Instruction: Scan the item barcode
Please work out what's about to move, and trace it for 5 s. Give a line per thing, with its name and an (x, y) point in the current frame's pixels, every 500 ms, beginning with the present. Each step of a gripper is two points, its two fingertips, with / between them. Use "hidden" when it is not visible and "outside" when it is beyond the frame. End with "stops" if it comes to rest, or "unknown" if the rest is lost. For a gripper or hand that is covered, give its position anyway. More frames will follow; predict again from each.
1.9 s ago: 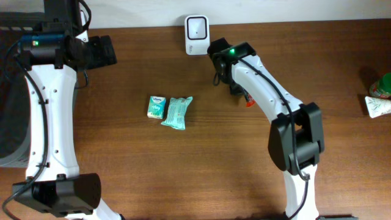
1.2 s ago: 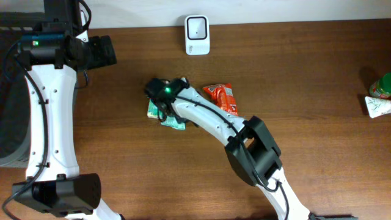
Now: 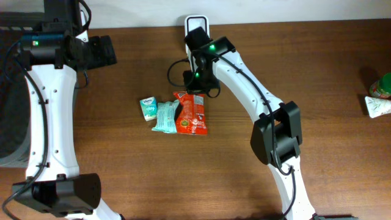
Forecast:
red snack bag: (191, 114) (186, 117) (185, 117) (181, 117) (177, 117) (173, 116) (169, 117) (203, 106) (234, 100) (219, 115) (212, 121)
mint green wipes pouch: (167, 117) (161, 119) (161, 119) (156, 120) (152, 121) (147, 122) (141, 123) stops
small teal tissue pack: (149, 108) (145, 109) (144, 110) (139, 111) (134, 112) (129, 113) (124, 113) stops
robot's right gripper: (193, 94)/(193, 94) (192, 111)/(192, 111) (181, 108)/(183, 108) (190, 104)/(216, 100) (183, 117)/(183, 117) (185, 109)/(204, 109) (164, 116)/(181, 114) (215, 91)/(216, 91) (245, 100)/(245, 100) (205, 121)/(217, 109) (185, 115)/(207, 103)

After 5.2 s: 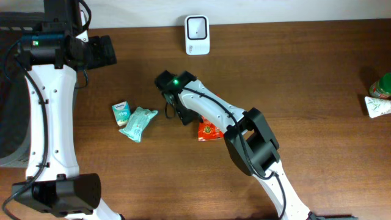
red snack bag: (211, 121) (199, 108) (205, 116) (204, 116) (203, 114) (194, 31) (270, 45) (349, 75) (383, 117) (384, 132) (384, 133)
robot's right gripper: (194, 118)/(214, 107) (197, 97)/(198, 97) (219, 98)/(237, 99) (199, 120)/(218, 116) (202, 119)/(205, 118) (194, 29)/(194, 29) (226, 32)/(227, 32) (366, 76)/(366, 76) outside outside (242, 75)/(270, 82)

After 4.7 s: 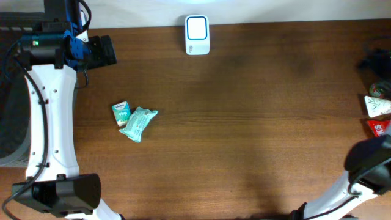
mint green wipes pouch: (138, 123) (138, 123) (137, 124) (136, 124) (170, 122) (201, 118) (222, 115) (232, 113) (250, 114) (233, 121) (231, 124)
robot's right gripper: (349, 69)/(373, 91) (185, 88)/(211, 94) (134, 116)/(155, 122) (139, 122)/(152, 127) (161, 128)/(161, 128) (243, 111)/(243, 111) (222, 102)/(240, 103) (219, 120)/(223, 121) (262, 111)/(264, 110) (221, 130)/(241, 123) (216, 112)/(236, 103)

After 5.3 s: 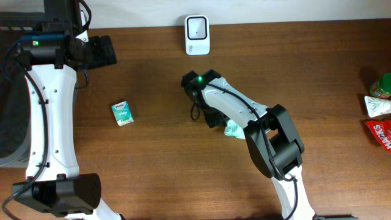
mint green wipes pouch: (236, 124) (221, 121) (193, 114) (187, 116) (181, 118) (183, 114) (193, 106) (203, 114) (203, 114) (210, 79) (218, 43)
robot's right gripper: (223, 123)/(240, 115) (207, 102)/(209, 102) (222, 110)/(230, 113) (187, 110)/(204, 112) (162, 103)/(182, 96) (179, 122)/(187, 119) (185, 100)/(186, 101) (221, 95)/(239, 96) (196, 119)/(210, 108) (196, 95)/(196, 95) (199, 16)/(199, 16)

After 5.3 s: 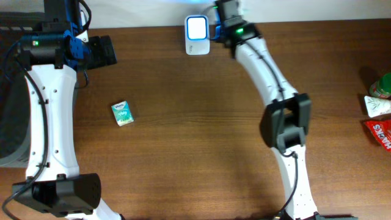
mint green wipes pouch: (222, 18) hidden hidden (371, 118) stops
small teal tissue pack: (122, 114) (122, 114) (122, 114) (122, 114) (122, 114) (122, 114) (122, 114) (122, 114) (123, 113) (148, 103) (188, 104)
robot's left gripper: (72, 63)/(107, 54) (72, 63)/(107, 54) (72, 63)/(107, 54) (72, 63)/(107, 54) (72, 63)/(107, 54) (72, 63)/(107, 54) (71, 60)/(107, 51) (124, 90)/(146, 85) (120, 112)/(134, 109) (154, 100)/(154, 100) (199, 100)/(214, 103)
robot's right gripper: (241, 28)/(242, 28) (374, 85)/(375, 86) (389, 102)/outside (324, 63)/(347, 83) (186, 83)/(213, 81) (156, 93)/(181, 92) (231, 62)/(255, 71) (256, 57)/(279, 70) stops

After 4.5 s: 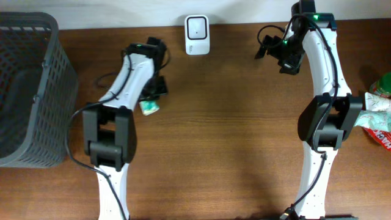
small teal tissue pack: (148, 103) (188, 104) (211, 105) (211, 105) (212, 105) (214, 105) (215, 107) (204, 106) (206, 107) (200, 93) (209, 63)
robot's left gripper: (154, 100)/(154, 100) (199, 100)/(214, 103) (121, 78)/(151, 73) (105, 81)/(136, 76) (102, 79)/(132, 73) (96, 81)/(126, 74) stops
robot's right gripper: (256, 57)/(279, 70) (256, 57)/(279, 70) (246, 73)/(268, 83) (221, 104)/(234, 108) (205, 108)/(220, 104) (201, 106)/(211, 103) (208, 98)/(208, 98) (210, 105)/(218, 109) (211, 106)/(225, 107) (197, 91)/(197, 91) (205, 67)/(205, 67)

